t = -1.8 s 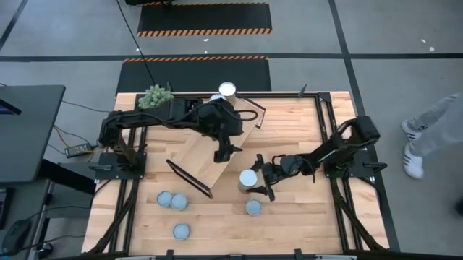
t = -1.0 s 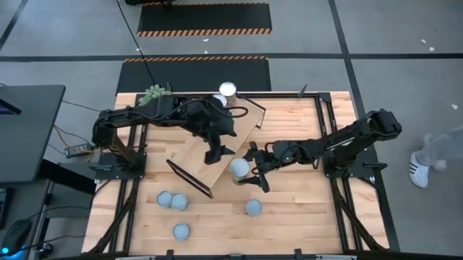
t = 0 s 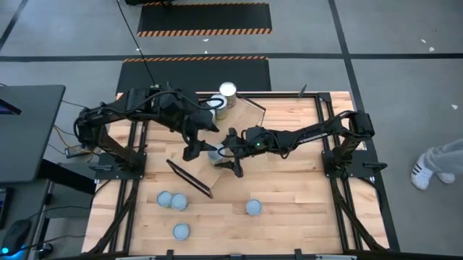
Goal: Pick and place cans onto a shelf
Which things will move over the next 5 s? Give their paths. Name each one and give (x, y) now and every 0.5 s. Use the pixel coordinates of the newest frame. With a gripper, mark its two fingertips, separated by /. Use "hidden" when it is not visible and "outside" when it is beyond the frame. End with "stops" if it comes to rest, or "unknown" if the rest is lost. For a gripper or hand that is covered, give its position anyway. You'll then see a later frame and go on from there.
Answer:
tall can with yellow-green label: (217, 155) (217, 153) (217, 151) (216, 149) (215, 148) (211, 146) (211, 145) (211, 144) hidden hidden hidden
robot's left gripper: (219, 131)/(218, 149) (218, 133)/(216, 150) (216, 133)/(214, 151) (213, 132)/(212, 149) (216, 132)/(216, 149) (209, 132)/(209, 149) (213, 136)/(211, 153) (217, 137)/(215, 154) (222, 136)/(216, 152) (219, 135)/(214, 151) (214, 131)/(209, 147)
robot's right gripper: (214, 165)/(213, 150) (215, 163)/(215, 146) (216, 159)/(216, 140) (222, 156)/(222, 137) (227, 155)/(229, 136) (223, 144)/(228, 126) (235, 141)/(240, 122) (251, 136)/(256, 118) stops

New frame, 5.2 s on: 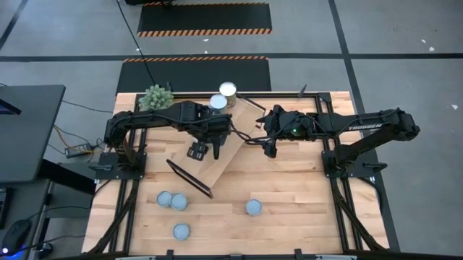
robot's left gripper: (212, 130)/(207, 145) (209, 127)/(203, 142) (208, 126)/(202, 141) (207, 123)/(202, 138) (212, 123)/(210, 140) (214, 149)/(211, 163) (209, 161)/(206, 171) (185, 204)/(181, 214) (174, 207)/(173, 218) (164, 202)/(166, 223) (160, 196)/(164, 214)
robot's right gripper: (251, 140)/(256, 121) (251, 140)/(256, 121) (251, 140)/(256, 121) (251, 140)/(256, 121) (252, 142)/(256, 123) (256, 165)/(255, 145) (260, 187)/(255, 167) stops

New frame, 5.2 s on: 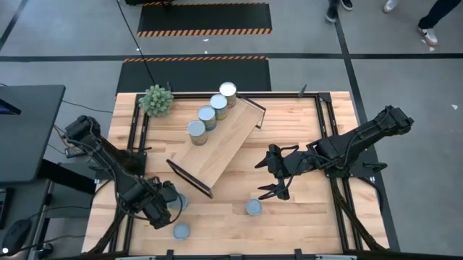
can with light blue label: (179, 202) (180, 202) (181, 201) (181, 202) (187, 204) (194, 207) (200, 210) (211, 187) (222, 158) (230, 135) (228, 137)
robot's left gripper: (164, 197)/(168, 215) (171, 191)/(175, 209) (176, 191)/(179, 209) (181, 191)/(185, 209) (183, 197)/(186, 210) (186, 208)/(186, 224) (199, 206)/(198, 222) (218, 167)/(221, 181) (229, 135)/(235, 148) (228, 129)/(235, 140) (227, 129)/(233, 146)
robot's right gripper: (258, 189)/(256, 168) (257, 186)/(255, 166) (255, 183)/(255, 163) (255, 183)/(254, 163) (255, 183)/(254, 163) (254, 181)/(254, 161) (255, 178)/(255, 158) (263, 173)/(262, 153) (264, 167)/(264, 148) (266, 160)/(267, 141) (266, 160)/(267, 141)

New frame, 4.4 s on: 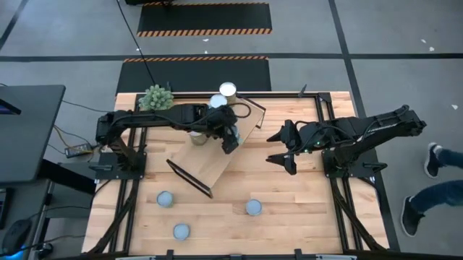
can with light blue label: (231, 134) (228, 136) (226, 137) (226, 137) (226, 137) (228, 135) (231, 130) (234, 123) (238, 117) (240, 112) (242, 108)
robot's left gripper: (229, 129)/(236, 140) (226, 130)/(232, 146) (232, 116)/(238, 134) (228, 111)/(234, 129) (225, 113)/(231, 132) (219, 106)/(227, 126) (216, 105)/(223, 124) stops
robot's right gripper: (266, 160)/(267, 141) (266, 160)/(267, 141) (265, 157)/(267, 138) (247, 152)/(251, 133) (231, 149)/(239, 130) (225, 144)/(236, 128) (226, 134)/(239, 120) (229, 129)/(240, 114) (233, 123)/(244, 109) (235, 120)/(245, 105) (238, 116)/(249, 101)

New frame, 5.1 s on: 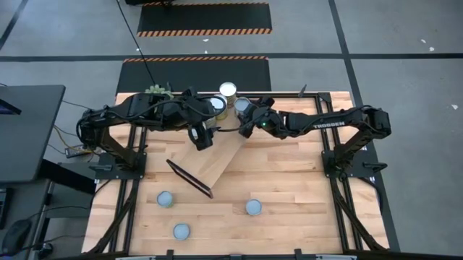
short can with red label: (253, 207) (253, 207) (253, 207) (253, 207) (253, 207) (253, 207) (253, 207) (253, 207) (253, 207) (252, 206) (250, 180)
robot's left gripper: (214, 108)/(221, 127) (214, 108)/(220, 128) (207, 123)/(209, 143) stops
robot's right gripper: (238, 115)/(250, 101) (240, 112)/(251, 97) (243, 121)/(254, 104) (245, 184)/(242, 162) (255, 220)/(247, 200) (259, 216)/(254, 196) (263, 212)/(258, 192) (263, 213)/(258, 194) (251, 220)/(247, 201) (248, 216)/(245, 202) (242, 191)/(243, 177)

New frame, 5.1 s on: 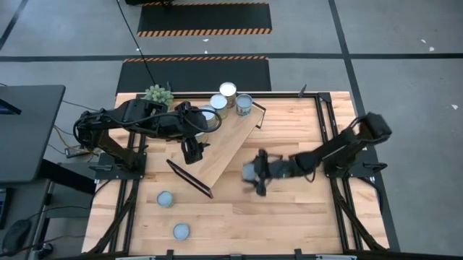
short can with red label: (250, 173) (244, 157) (238, 140) (233, 123) (233, 124) (233, 124) (233, 124) (234, 124) (234, 121) stops
robot's left gripper: (205, 125)/(210, 144) (206, 125)/(211, 144) (206, 125)/(210, 144) (206, 124)/(210, 144) (206, 124)/(211, 144) (206, 124)/(210, 144) (207, 124)/(211, 144) (207, 124)/(211, 144) (209, 124)/(213, 144) (209, 131)/(212, 151) (181, 189)/(177, 209)
robot's right gripper: (242, 180)/(243, 166) (236, 143)/(242, 130) (223, 127)/(232, 116) (224, 125)/(234, 115) (224, 126)/(235, 115) (224, 126)/(236, 113) (227, 128)/(236, 111) (228, 153)/(232, 137) (231, 145)/(236, 130) (231, 144)/(236, 129) (251, 151)/(255, 134)

